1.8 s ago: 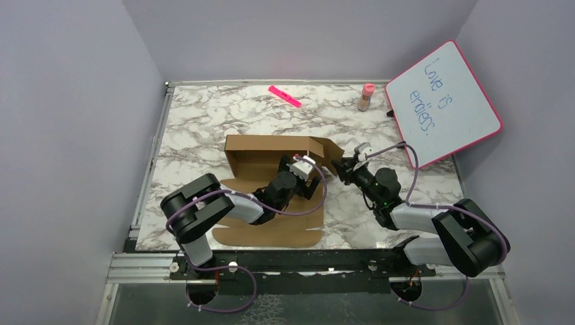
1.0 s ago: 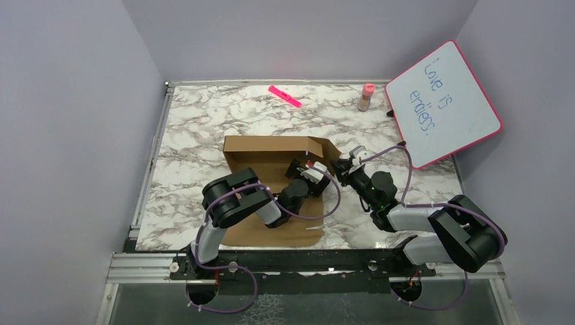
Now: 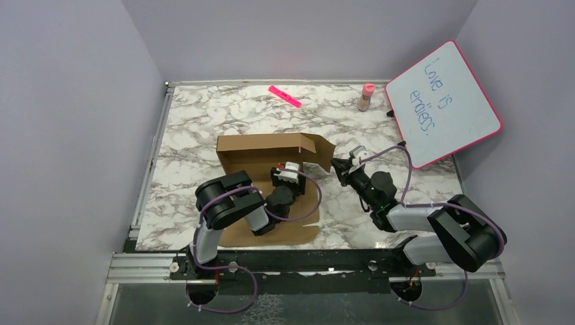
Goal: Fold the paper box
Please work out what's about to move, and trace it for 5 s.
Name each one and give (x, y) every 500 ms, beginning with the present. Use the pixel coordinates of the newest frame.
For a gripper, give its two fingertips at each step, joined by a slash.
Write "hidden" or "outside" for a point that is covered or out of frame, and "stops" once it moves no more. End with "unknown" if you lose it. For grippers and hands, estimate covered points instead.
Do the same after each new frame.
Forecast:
brown cardboard box: (270, 189) (269, 188) (269, 188) (269, 188) (265, 188) (262, 189) (258, 190) (255, 190) stops
robot's left gripper: (286, 168)/(302, 171) (283, 170)/(298, 173) (283, 172)/(301, 177) (285, 165)/(307, 172) (291, 159)/(313, 167) (287, 162)/(305, 166) (284, 166)/(299, 168) (276, 170)/(290, 172) stops
robot's right gripper: (331, 159)/(333, 158) (330, 160)/(335, 157) (338, 137)/(348, 134) (329, 147)/(338, 143) (321, 153)/(329, 149) (319, 154)/(326, 149) (315, 158)/(322, 152) (320, 164)/(329, 156) (313, 165)/(322, 155) (308, 161)/(314, 154) (307, 158)/(308, 156)

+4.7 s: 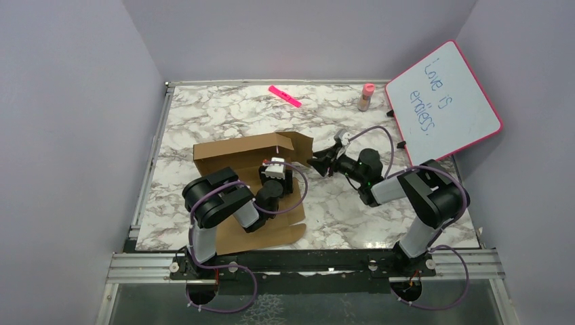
brown cardboard box: (252, 191) (252, 190) (252, 190) (251, 189) (250, 189) (248, 189) (245, 185) (243, 183) stops
robot's left gripper: (275, 170)/(290, 172) (272, 163)/(287, 165) (268, 163)/(283, 163) (269, 163)/(289, 165) (272, 158)/(295, 162) (274, 164)/(296, 168) (266, 163)/(284, 164) (263, 163)/(279, 163) (263, 166)/(279, 166) stops
robot's right gripper: (307, 160)/(312, 154) (307, 160)/(307, 159) (306, 160)/(313, 152) (300, 145)/(305, 139) (304, 149)/(304, 149) (305, 150)/(305, 150) (305, 152)/(305, 152) (304, 153)/(305, 152) (306, 147)/(311, 142) (313, 128)/(319, 123) (290, 152)/(294, 145)

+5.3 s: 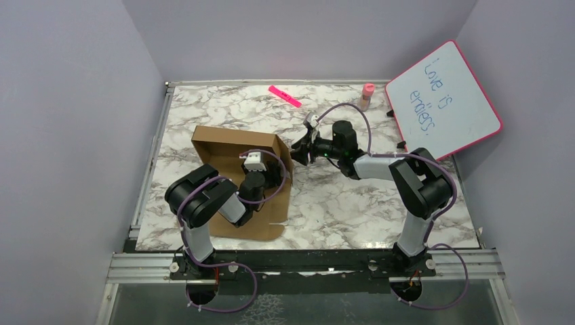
robot's right gripper: (286, 155)/(290, 148) (287, 158)/(292, 150) (303, 170)/(311, 161) (302, 169)/(310, 162) (299, 169)/(300, 169) (293, 174)/(293, 173) (285, 176)/(289, 174) (286, 174)/(294, 169) (301, 166)/(311, 159) (317, 163)/(328, 159) (289, 174)/(298, 167)

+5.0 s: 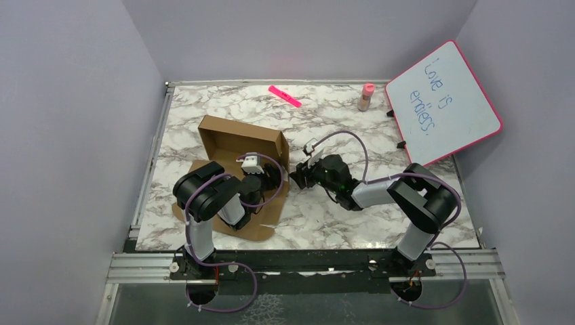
robot's left gripper: (268, 168)/(281, 168) (267, 168)/(280, 167) (267, 168)/(279, 167) (266, 169)/(279, 169) (266, 171)/(279, 171) (264, 171)/(279, 172) (262, 185)/(275, 186) (271, 188)/(276, 189) (274, 186)/(282, 188) (278, 188)/(287, 190) (280, 185)/(286, 187)
robot's right gripper: (289, 174)/(298, 167) (283, 167)/(292, 159) (284, 162)/(293, 154) (281, 146)/(290, 138) (292, 168)/(302, 160) (294, 172)/(304, 163) (293, 176)/(302, 168) (290, 177)/(298, 169) (289, 173)/(297, 165) (288, 169)/(297, 161) (284, 158)/(293, 151)

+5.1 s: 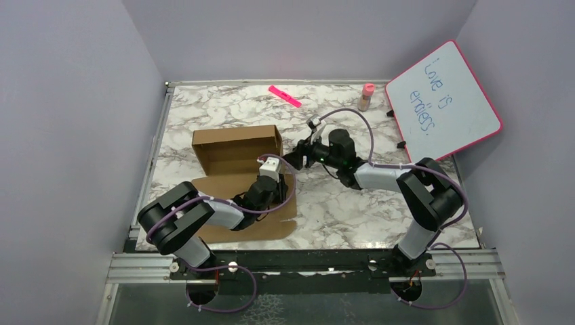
robot's left gripper: (281, 186)/(288, 187) (280, 187)/(290, 189) (270, 190)/(281, 192) (258, 191)/(264, 191) (265, 190)/(268, 190) (272, 193)/(274, 194) (275, 192)/(279, 192) (264, 145)/(274, 147) (212, 120)/(230, 118) (217, 125)/(235, 124) (220, 124)/(237, 124)
robot's right gripper: (282, 157)/(291, 150) (285, 165)/(294, 157) (282, 166)/(291, 156) (278, 164)/(286, 152) (268, 160)/(275, 146) (262, 159)/(269, 148) (260, 158)/(267, 148) (260, 158)/(266, 148) (261, 161)/(268, 151) (262, 162)/(269, 153) (275, 149)/(282, 138)

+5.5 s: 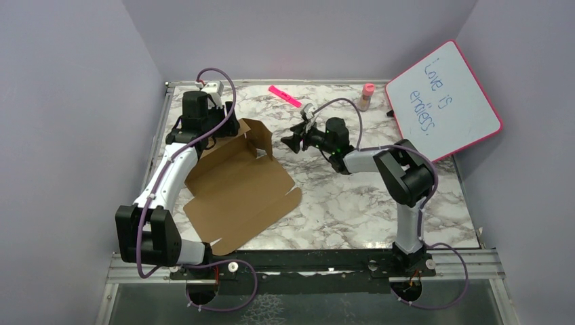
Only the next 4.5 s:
brown cardboard box: (237, 184) (237, 185) (238, 190) (239, 193) (242, 195) (248, 191) (258, 191) (267, 196) stops
robot's left gripper: (222, 125)/(238, 125) (226, 125)/(243, 126) (239, 129)/(253, 131) (247, 133)/(259, 134) (256, 134)/(267, 134) (268, 136)/(278, 136) (276, 133)/(286, 133) (277, 136)/(291, 136) (273, 137)/(286, 137) (274, 139)/(286, 138)
robot's right gripper: (281, 140)/(289, 130) (264, 150)/(271, 139) (265, 154)/(271, 143) (262, 156)/(267, 144) (263, 158)/(268, 147) (271, 157)/(278, 148) (282, 151)/(288, 146) (287, 152)/(293, 148) (278, 151)/(285, 145) (279, 146)/(282, 143)

